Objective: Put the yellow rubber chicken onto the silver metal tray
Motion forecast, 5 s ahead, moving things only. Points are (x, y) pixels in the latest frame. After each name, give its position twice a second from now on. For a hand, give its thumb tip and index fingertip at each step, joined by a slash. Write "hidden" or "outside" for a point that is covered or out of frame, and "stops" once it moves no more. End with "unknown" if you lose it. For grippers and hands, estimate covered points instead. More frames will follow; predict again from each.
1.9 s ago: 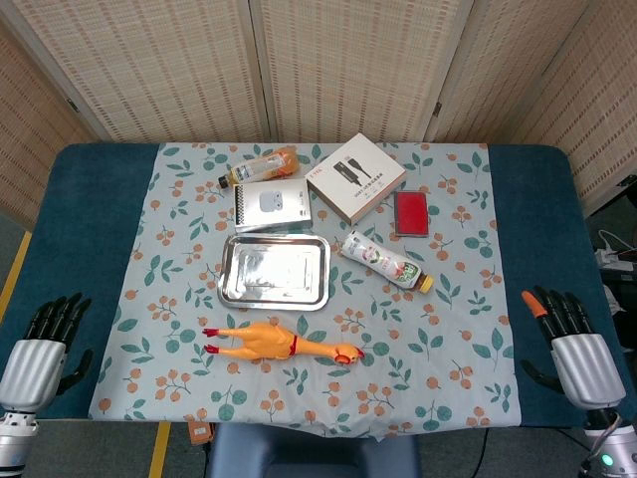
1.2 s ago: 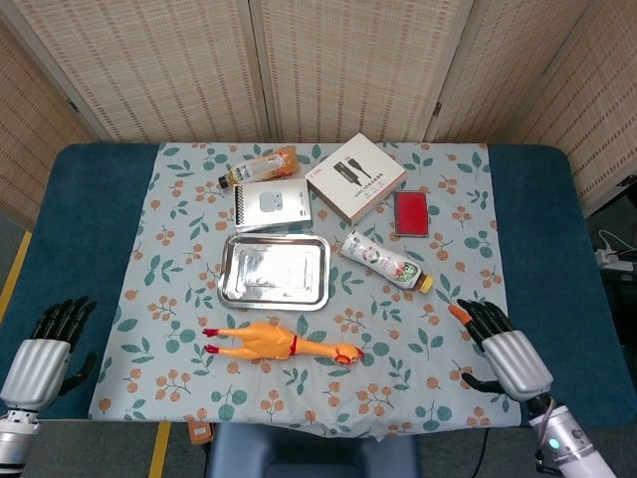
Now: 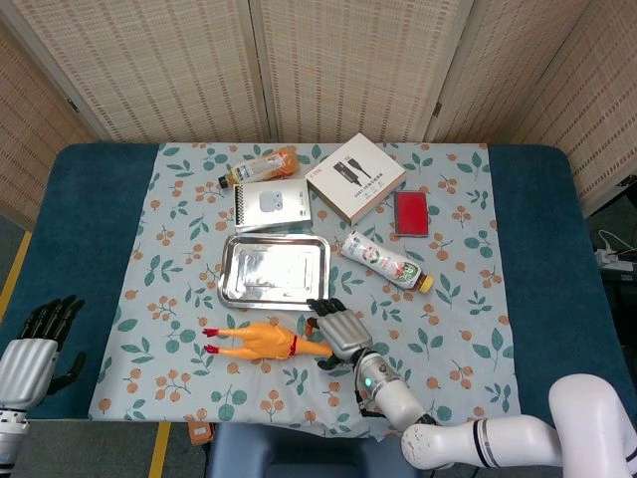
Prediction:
yellow rubber chicken: (279, 344) (279, 344) (277, 351) (270, 341) (261, 337) (252, 335) (235, 340) (226, 344) (229, 342) (233, 341) (237, 345)
left robot hand: (83, 354)/(84, 301) (82, 356)/(83, 302) (80, 357)/(82, 304) (81, 358)/(83, 304) (112, 365)/(118, 310) (168, 379)/(184, 322) (211, 370)/(226, 312) (224, 358)/(238, 300) (218, 356)/(231, 315) (218, 355)/(230, 320) (224, 360)/(238, 313)
right robot hand: (320, 363)/(310, 322) (320, 362)/(310, 326) (317, 363)/(311, 332) (308, 353)/(304, 331) (301, 347)/(299, 330) (294, 344)/(295, 328) (277, 348)/(278, 333) (265, 356)/(267, 341) (269, 353)/(271, 338) (273, 352)/(276, 338) (276, 353)/(281, 340)

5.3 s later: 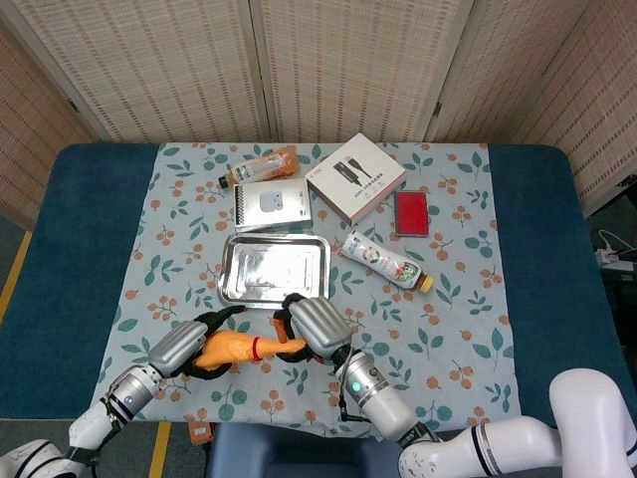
yellow rubber chicken: (239, 349) (239, 346) (239, 342) (243, 344) (253, 341) (266, 319) (279, 294) (276, 280) (278, 276) (285, 281) (291, 282)
left robot hand: (229, 364)/(244, 308) (227, 361)/(243, 307) (225, 356)/(240, 317) (227, 362)/(242, 323) (229, 370)/(245, 316) (209, 350)/(218, 288) (168, 310)/(164, 249) (164, 321)/(165, 261) (171, 324)/(174, 265) stops
right robot hand: (278, 354)/(283, 341) (277, 353)/(283, 340) (277, 352)/(284, 340) (280, 349)/(287, 337) (289, 342)/(297, 330) (301, 327)/(309, 315) (313, 307)/(321, 295) (307, 297)/(316, 286) (307, 296)/(317, 286) (315, 300)/(323, 279) (322, 301)/(326, 264)

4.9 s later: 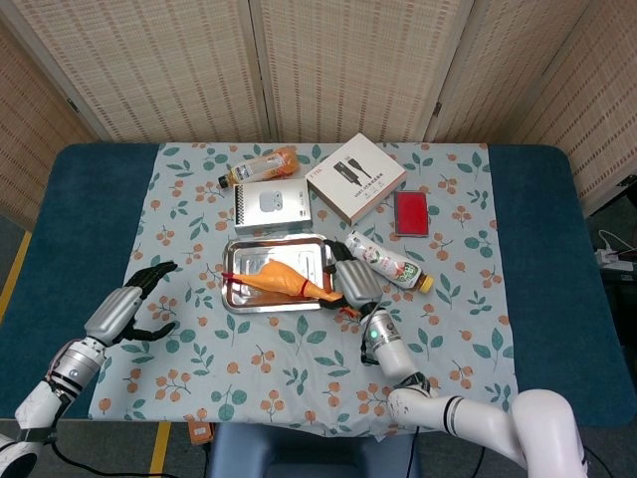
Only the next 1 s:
yellow rubber chicken: (289, 284) (302, 274) (298, 281)
right robot hand: (320, 302)/(326, 271) (326, 300)/(323, 237) (333, 297)/(329, 230)

